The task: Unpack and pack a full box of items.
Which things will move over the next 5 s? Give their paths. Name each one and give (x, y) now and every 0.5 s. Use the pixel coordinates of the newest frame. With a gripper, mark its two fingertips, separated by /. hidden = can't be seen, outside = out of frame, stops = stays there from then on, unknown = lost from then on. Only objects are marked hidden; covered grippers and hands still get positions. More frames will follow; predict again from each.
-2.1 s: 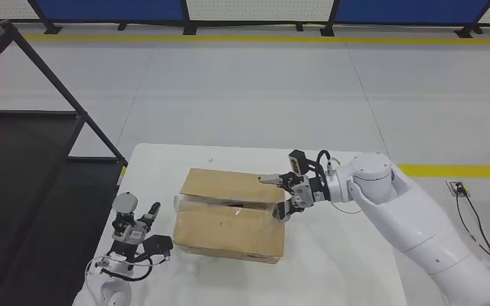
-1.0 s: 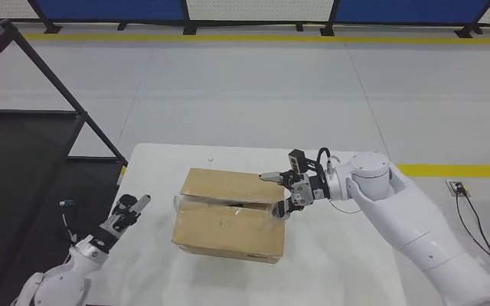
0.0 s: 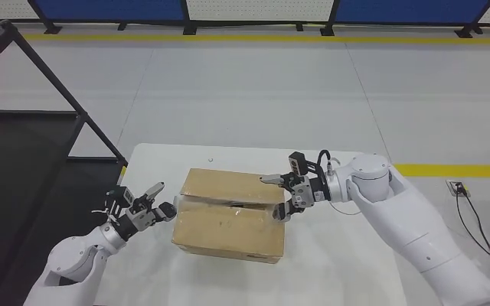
clear tape strip: (227, 207) (226, 205) (226, 201) (226, 202) (228, 207) (228, 207) (225, 209) (227, 212) (229, 211) (223, 213) (227, 219)
left gripper: (163, 183)/(175, 210) (155, 181)/(172, 204) (156, 169)/(171, 193) (155, 170)/(165, 193) (160, 188)/(168, 208) (170, 198)/(174, 218) (157, 186)/(173, 209) (149, 177)/(173, 201) (149, 164)/(175, 194) (124, 163)/(157, 193) (136, 171)/(158, 197)
right gripper: (260, 179)/(275, 215) (261, 179)/(276, 216) (261, 179)/(276, 216) (262, 179)/(277, 215) (262, 177)/(276, 214) (262, 178)/(276, 214) (260, 185)/(275, 220) (259, 202)/(277, 235) (258, 211)/(278, 242) (262, 207)/(277, 239) (253, 208)/(273, 241)

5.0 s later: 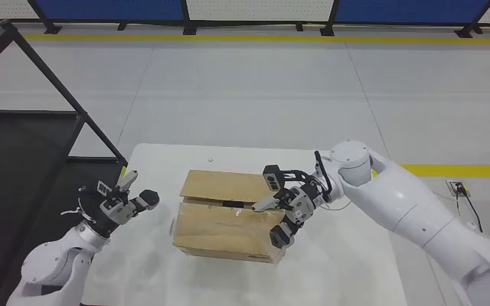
clear tape strip: (227, 219) (224, 214) (220, 208) (221, 203) (216, 204) (211, 204) (221, 208) stops
left gripper: (136, 171)/(158, 197) (159, 215)/(165, 233) (163, 214)/(169, 235) (170, 214)/(174, 235) (157, 212)/(172, 236) (136, 197)/(165, 225) (130, 185)/(163, 215) (135, 177)/(165, 207) (153, 190)/(170, 217) (161, 201)/(174, 225) (160, 196)/(175, 220)
right gripper: (253, 208)/(273, 241) (250, 188)/(266, 223) (247, 167)/(255, 206) (248, 156)/(255, 196) (250, 155)/(256, 197) (248, 160)/(258, 204) (244, 173)/(258, 218) (249, 171)/(262, 220) (253, 165)/(263, 216) stops

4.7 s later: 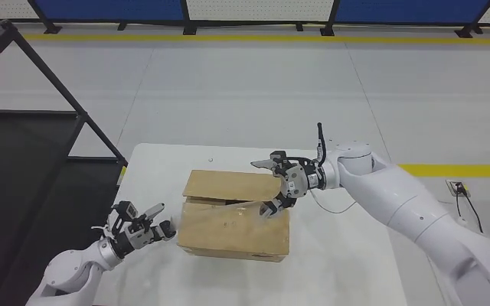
left gripper: (163, 204)/(175, 227) (157, 190)/(175, 216) (151, 175)/(175, 204) (156, 166)/(179, 197) (172, 166)/(190, 196) (181, 167)/(195, 196) (184, 168)/(197, 197) (184, 168)/(197, 196) (185, 169)/(198, 198) stops
right gripper: (250, 163)/(261, 213) (252, 163)/(262, 214) (253, 163)/(263, 215) (256, 163)/(265, 215) (260, 164)/(267, 216) (261, 165)/(268, 216) (262, 161)/(269, 211) (263, 157)/(268, 205) (264, 155)/(268, 203) (264, 157)/(270, 203) (263, 164)/(272, 205)

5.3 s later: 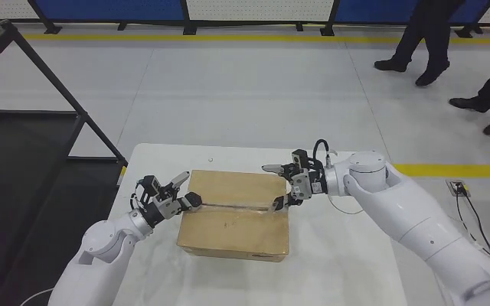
right gripper: (262, 168)/(274, 206) (268, 169)/(280, 208) (275, 163)/(284, 204) (282, 159)/(288, 199) (294, 156)/(291, 199) (306, 153)/(293, 198) (293, 147)/(284, 189) (278, 144)/(276, 184) (264, 148)/(270, 189) (260, 159)/(271, 200) (262, 168)/(273, 207)

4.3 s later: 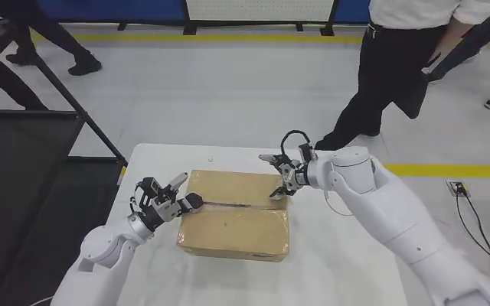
left gripper: (187, 173)/(202, 201) (188, 173)/(203, 201) (189, 173)/(203, 201) (190, 173)/(204, 201) (191, 173)/(204, 200) (192, 172)/(205, 200) (192, 172)/(205, 200) (190, 172)/(204, 199) (183, 170)/(198, 197) (176, 168)/(193, 195) (167, 179)/(177, 203)
right gripper: (259, 156)/(270, 197) (261, 164)/(272, 204) (264, 173)/(274, 211) (269, 180)/(279, 217) (278, 185)/(287, 221) (286, 190)/(294, 225) (287, 203)/(292, 221) (289, 212)/(291, 216) (289, 202)/(290, 207) (289, 193)/(288, 199) (289, 188)/(288, 194)

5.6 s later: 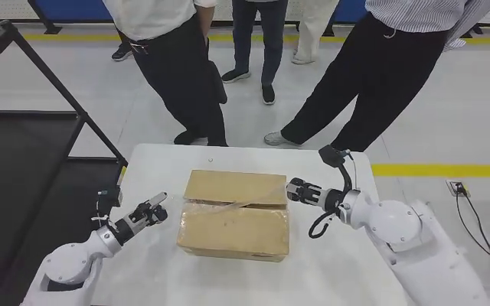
left gripper: (166, 194)/(166, 213) (170, 196)/(171, 208) (166, 195)/(168, 204) (166, 196)/(169, 202) (169, 196)/(171, 202) (171, 197)/(173, 203) stops
right gripper: (288, 186)/(287, 192) (292, 187)/(291, 193) (299, 188)/(299, 193) (303, 192)/(303, 197) (304, 197)/(304, 202) (305, 201)/(305, 206) (310, 198)/(309, 203) (309, 187)/(308, 193) (288, 190)/(288, 196) (275, 198)/(274, 204) (269, 201)/(268, 206)

